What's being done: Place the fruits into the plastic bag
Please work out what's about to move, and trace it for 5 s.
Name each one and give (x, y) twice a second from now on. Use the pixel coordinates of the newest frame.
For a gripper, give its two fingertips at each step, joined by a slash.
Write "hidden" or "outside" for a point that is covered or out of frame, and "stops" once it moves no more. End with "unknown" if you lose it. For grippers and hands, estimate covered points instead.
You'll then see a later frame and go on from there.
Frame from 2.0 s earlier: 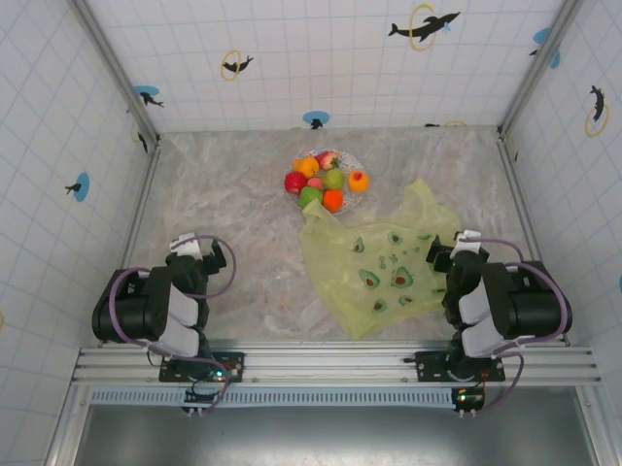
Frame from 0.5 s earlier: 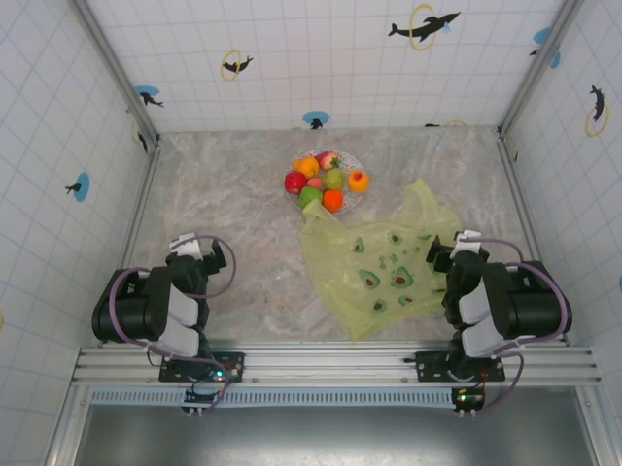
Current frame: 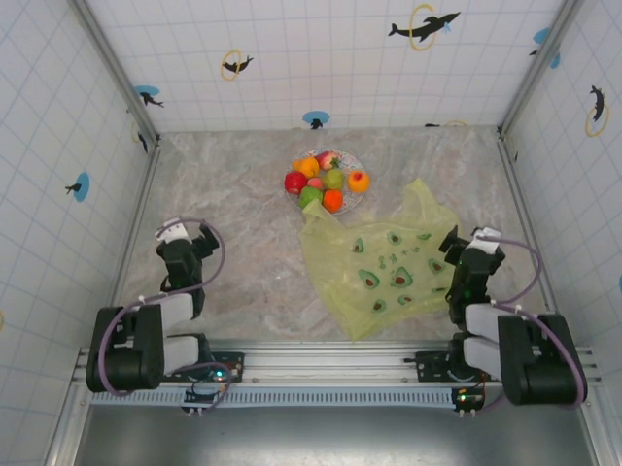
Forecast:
yellow-green plastic bag with avocado print: (383, 265) (383, 265) (383, 265) (413, 249) (423, 245) (426, 245) (426, 246) (420, 248) (408, 246) (403, 244) (407, 239)
robot's left gripper: (172, 235)/(203, 222) (232, 220)/(256, 209) (240, 219)/(266, 209) (234, 186)/(262, 181) (320, 173)/(347, 194) (358, 174)/(385, 199) (372, 169)/(392, 188) (371, 172)/(371, 172) (365, 173)/(365, 173) (362, 174)/(362, 174) (358, 179)/(358, 179)
robot's right gripper: (456, 227)/(490, 241) (423, 202)/(456, 213) (429, 203)/(438, 204) (449, 167)/(450, 167) (423, 127)/(424, 126) (400, 144)/(400, 144) (385, 158)/(386, 158) (390, 175)/(411, 170) (376, 221)/(404, 214) (371, 232)/(395, 227) (394, 225)/(395, 225)

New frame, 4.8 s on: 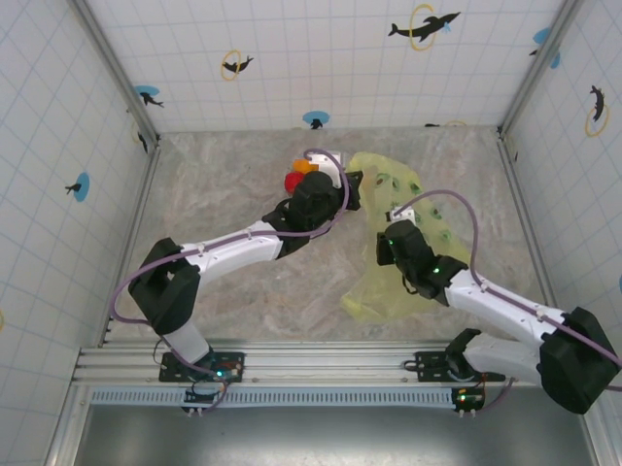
yellow-green plastic bag with avocado print: (403, 243) (412, 233) (418, 232) (419, 233) (412, 222) (408, 217) (409, 219) stops
robot's left gripper: (362, 175)/(362, 175) (350, 180)/(350, 180) (358, 190)/(358, 190) (362, 194)/(362, 194) (348, 192)/(348, 192) (343, 196)/(344, 197) (323, 193)/(348, 197) (272, 208)/(298, 201) (281, 203)/(307, 194) (293, 198)/(317, 190) (298, 199)/(320, 192)
robot's right gripper: (378, 235)/(392, 233) (411, 209)/(411, 209) (408, 213)/(423, 209) (398, 221)/(413, 216) (421, 202)/(422, 202) (419, 196)/(419, 196) (426, 195)/(426, 195) (418, 193)/(419, 193) (418, 199)/(418, 199) stops

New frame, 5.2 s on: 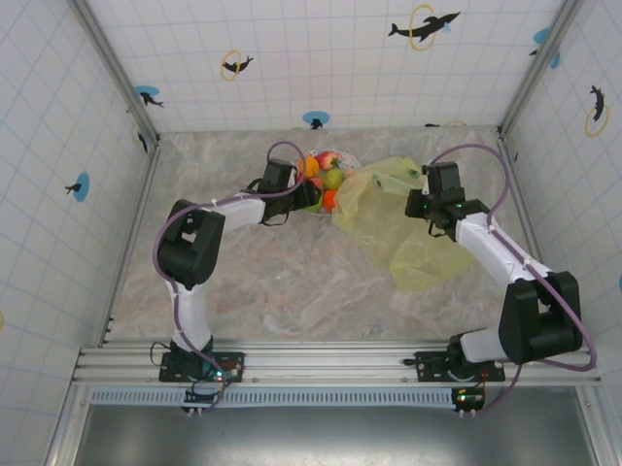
yellow-green plastic bag with avocado print: (407, 222) (406, 223) (406, 223) (406, 224) (407, 231) (400, 232) (396, 236) (397, 235) (407, 240) (376, 227) (398, 224)
green apple: (311, 200) (311, 200) (308, 201) (329, 227) (363, 239) (381, 231) (393, 224) (398, 222) (409, 224) (390, 232) (406, 230)
robot's left gripper: (299, 200)/(320, 194) (301, 201)/(321, 195) (300, 201)/(318, 196) (311, 221)/(329, 225) (357, 234)/(374, 245) (372, 224)/(390, 235) (392, 223)/(410, 233) (385, 226)/(408, 238) (355, 219)/(374, 234) (329, 203)/(344, 217) (360, 227)/(372, 238)
robot's right gripper: (415, 200)/(415, 200) (414, 201)/(414, 201) (414, 201)/(414, 201) (411, 201)/(411, 201) (406, 214)/(406, 214) (400, 209)/(401, 209) (396, 212)/(396, 212) (403, 213)/(404, 213) (411, 218)/(412, 218) (413, 214)/(413, 214) (436, 191)/(436, 191)

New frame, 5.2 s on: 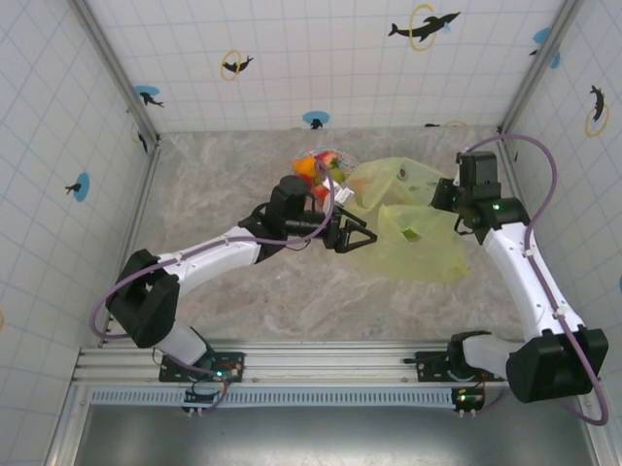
yellow-green plastic bag with avocado print: (405, 222) (413, 240) (409, 251) (407, 248) (409, 244) (409, 244) (409, 244) (407, 242) (403, 241) stops
green apple: (411, 229) (419, 226) (419, 224) (417, 222) (422, 223) (425, 224) (425, 226) (422, 229) stops
robot's left gripper: (366, 227)/(375, 239) (342, 221)/(350, 234) (292, 187)/(318, 184) (277, 177)/(305, 174) (278, 192)/(305, 190) (336, 245)/(360, 264) (344, 240)/(367, 265) (321, 211)/(347, 230) (318, 191)/(347, 211) (272, 167)/(299, 162) (284, 172)/(307, 166)
robot's right gripper: (445, 190)/(446, 190) (447, 194)/(447, 194) (425, 204)/(425, 204) (413, 201)/(413, 202) (433, 200)/(434, 200) (427, 211)/(427, 211) (423, 213)/(424, 213) (412, 219)/(412, 219) stops

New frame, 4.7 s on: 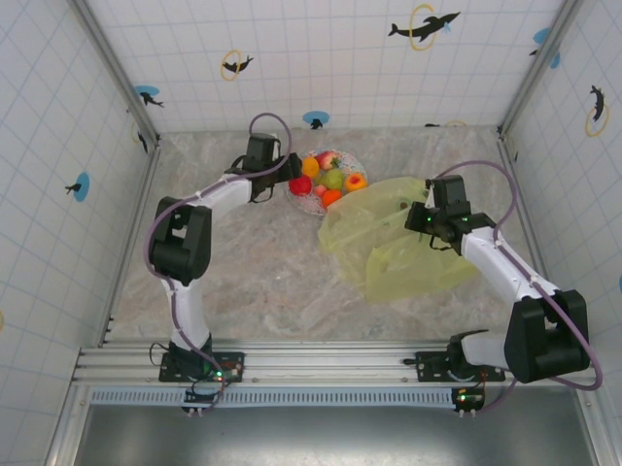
red apple: (299, 184) (299, 184) (298, 186) (297, 187) (296, 188) (337, 232) (347, 256) (369, 240) (392, 242) (396, 237) (401, 236)
robot's left gripper: (277, 169)/(301, 164) (286, 178)/(309, 173) (290, 183)/(311, 177) (292, 185)/(311, 180) (289, 189)/(304, 184) (342, 234)/(356, 244) (344, 248)/(358, 257) (367, 230)/(382, 237) (383, 232)/(403, 239) (376, 223)/(399, 232) (369, 225)/(389, 241)
robot's right gripper: (411, 216)/(411, 216) (410, 215)/(411, 215) (410, 215)/(411, 215) (410, 214)/(411, 215) (410, 214)/(410, 215) (407, 212)/(407, 212) (404, 208)/(404, 208) (391, 214)/(391, 214) (399, 211)/(399, 211) (405, 209)/(406, 210) (408, 210)/(409, 210)

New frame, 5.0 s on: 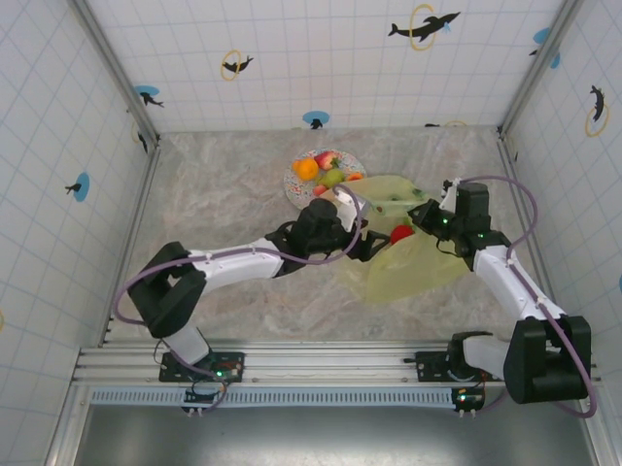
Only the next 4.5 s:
yellow-orange citrus with a knob: (305, 169) (305, 169) (305, 169) (305, 169) (305, 169) hidden hidden (306, 175) (354, 226) (372, 241)
robot's left gripper: (368, 224)/(389, 240) (363, 218)/(373, 234) (287, 180)/(312, 176) (290, 172)/(317, 167) (293, 165)/(319, 160) (292, 172)/(318, 169) (294, 171)/(315, 170) (288, 174)/(309, 172) (366, 230)/(384, 244) (359, 232)/(377, 247)

